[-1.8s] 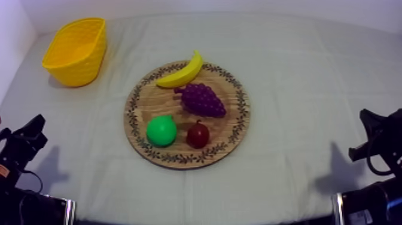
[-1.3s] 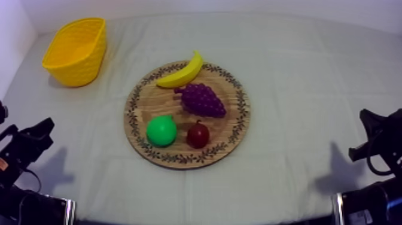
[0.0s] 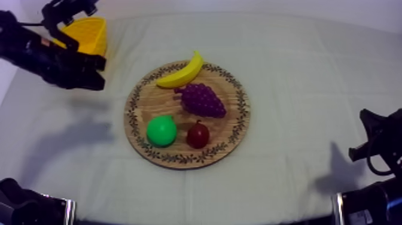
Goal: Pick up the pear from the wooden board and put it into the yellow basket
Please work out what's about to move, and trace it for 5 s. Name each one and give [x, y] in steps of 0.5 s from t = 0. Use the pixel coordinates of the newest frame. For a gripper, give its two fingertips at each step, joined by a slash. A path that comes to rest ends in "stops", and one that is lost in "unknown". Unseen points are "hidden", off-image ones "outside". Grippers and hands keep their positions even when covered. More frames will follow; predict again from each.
green pear: [161, 131] [161, 131] [161, 131] [161, 131] [161, 131] [161, 131] [161, 131] [161, 131] [161, 130] [162, 111] [150, 79]
left gripper: [101, 89]/[104, 83] [134, 90]/[139, 87] [146, 84]/[153, 81] [138, 87]/[164, 81] [128, 94]/[173, 84] [127, 103]/[177, 95] [133, 118]/[179, 114] [138, 132]/[181, 132] [144, 133]/[178, 133] [146, 114]/[179, 113] [134, 84]/[168, 79]

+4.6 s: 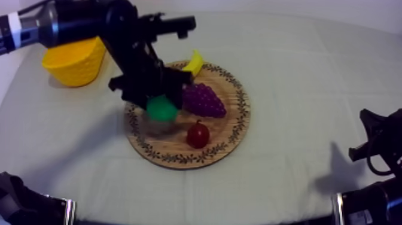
green pear: [162, 106] [147, 72] [133, 38] [94, 23] [62, 10] [60, 18] [71, 36] [76, 44] [79, 48] [82, 52] [82, 51]
left gripper: [146, 109]/[180, 108] [131, 78]/[165, 72] [116, 47]/[150, 36] [81, 32]/[108, 21] [51, 19]/[74, 7] [50, 26]/[72, 15] [62, 44]/[82, 34] [61, 48]/[83, 36] [56, 48]/[82, 34] [51, 48]/[78, 33] [46, 49]/[64, 37]

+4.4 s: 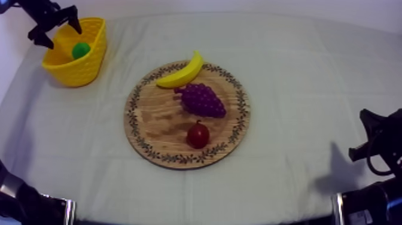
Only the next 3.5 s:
left gripper: [52, 48]/[80, 33] [47, 48]/[67, 36] [43, 49]/[53, 40] [38, 50]/[40, 44] [36, 71]/[36, 66] [34, 92]/[32, 87] [34, 108]/[31, 104] [37, 116]/[33, 113]

